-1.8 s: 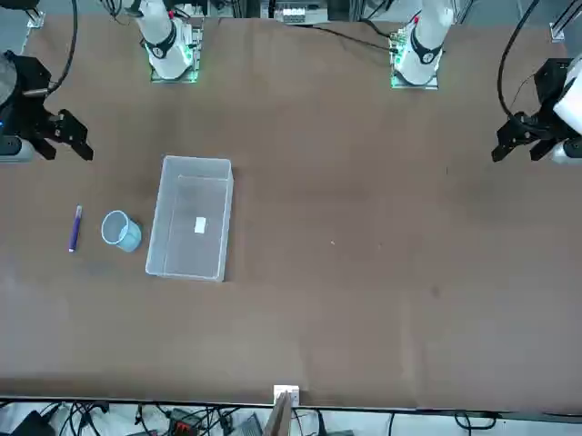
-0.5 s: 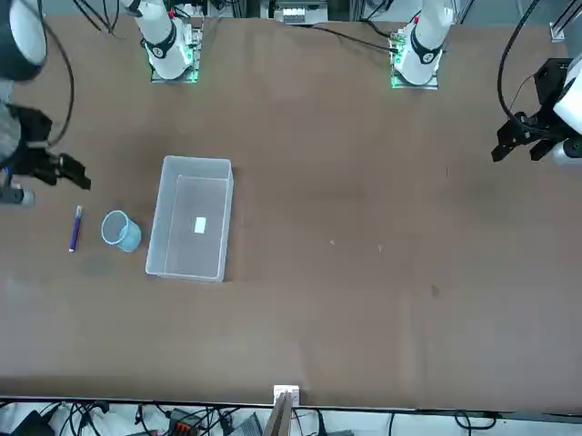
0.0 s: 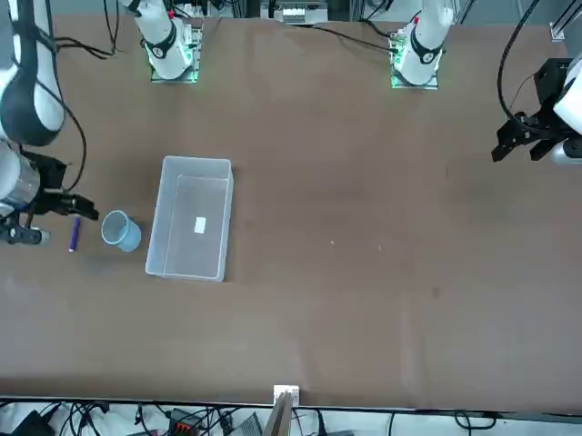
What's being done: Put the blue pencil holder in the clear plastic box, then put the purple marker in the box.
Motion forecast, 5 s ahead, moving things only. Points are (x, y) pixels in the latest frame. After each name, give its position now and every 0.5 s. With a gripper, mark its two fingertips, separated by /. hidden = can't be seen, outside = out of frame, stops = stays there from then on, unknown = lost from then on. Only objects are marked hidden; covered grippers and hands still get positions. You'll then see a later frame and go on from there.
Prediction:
blue pencil holder: (121, 231) (121, 231) (121, 231) (121, 231) (122, 231) (123, 231) (108, 220) (116, 214) (149, 210) (175, 209) (192, 214)
left gripper: (97, 219)/(69, 215) (107, 229)/(84, 225) (112, 228)/(91, 226) (117, 230)/(97, 228) (118, 231)/(106, 229) (115, 230)/(110, 229) (98, 219)/(94, 217) (107, 213)/(102, 212) (140, 210)/(135, 208) (167, 209)/(162, 208) (184, 214)/(180, 213)

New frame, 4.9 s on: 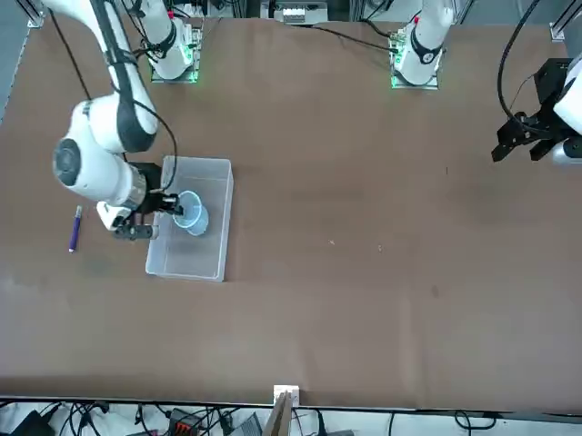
blue pencil holder: (190, 213) (196, 215) (202, 216) (208, 217) stops
left gripper: (183, 213)/(178, 213) (189, 214)/(185, 213) (196, 215)/(192, 214) (202, 216)/(198, 215) (205, 217)/(199, 216) (210, 217)/(195, 216) (200, 217)/(181, 215) (156, 212)/(133, 209) (126, 218)/(103, 216) (95, 224)/(73, 222) (75, 230)/(54, 228)

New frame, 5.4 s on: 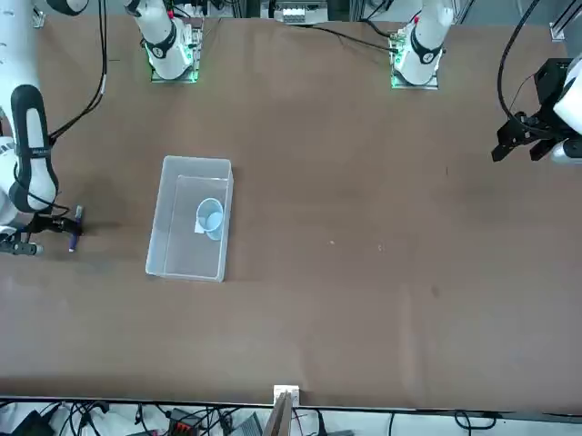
purple marker: (75, 229) (75, 229) (75, 229) (75, 229) (73, 231) (69, 232) (95, 225) (130, 216) (151, 210) (172, 203) (184, 201)
left gripper: (83, 233)/(65, 231) (86, 234)/(69, 232) (85, 235)/(71, 233) (80, 235)/(75, 234) (78, 237)/(73, 236) (75, 239)/(69, 237) (101, 233)/(95, 231) (135, 224)/(129, 223) (156, 217)/(150, 216) (177, 210)/(171, 209) (188, 208)/(183, 207)

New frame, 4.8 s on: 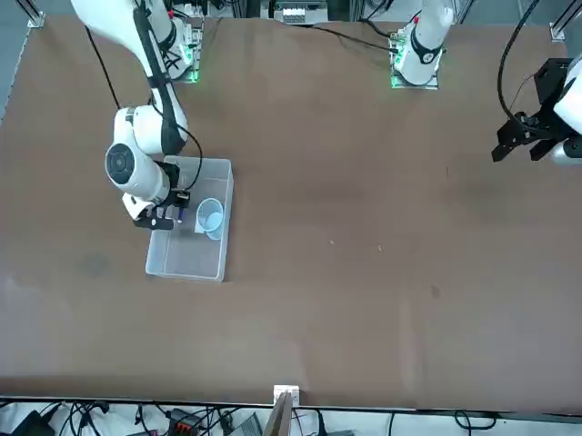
left gripper: (187, 206)/(182, 205) (189, 209)/(184, 208) (190, 213)/(185, 212) (191, 214)/(185, 213) (193, 217)/(183, 216) (193, 218)/(177, 216) (181, 216)/(161, 213) (159, 213)/(133, 208) (127, 196)/(93, 192) (102, 177)/(64, 175) (82, 162)/(43, 160)

